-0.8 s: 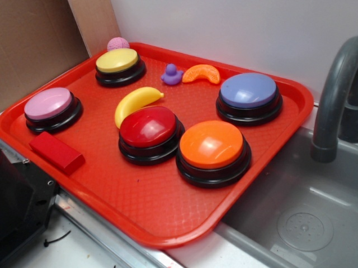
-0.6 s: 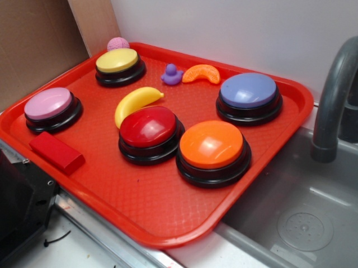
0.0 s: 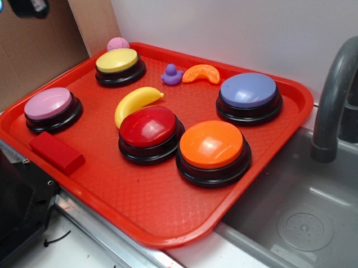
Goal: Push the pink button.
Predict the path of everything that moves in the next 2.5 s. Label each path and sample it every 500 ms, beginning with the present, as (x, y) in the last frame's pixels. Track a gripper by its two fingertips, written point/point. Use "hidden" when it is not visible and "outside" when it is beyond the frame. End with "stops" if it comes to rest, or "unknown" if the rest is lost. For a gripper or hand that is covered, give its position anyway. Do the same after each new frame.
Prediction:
robot's right gripper: (1, 14)/(39, 17) (29, 65)/(68, 64) (38, 92)/(77, 92) (36, 96)/(75, 97) (24, 84)/(66, 84) (19, 68)/(61, 68)

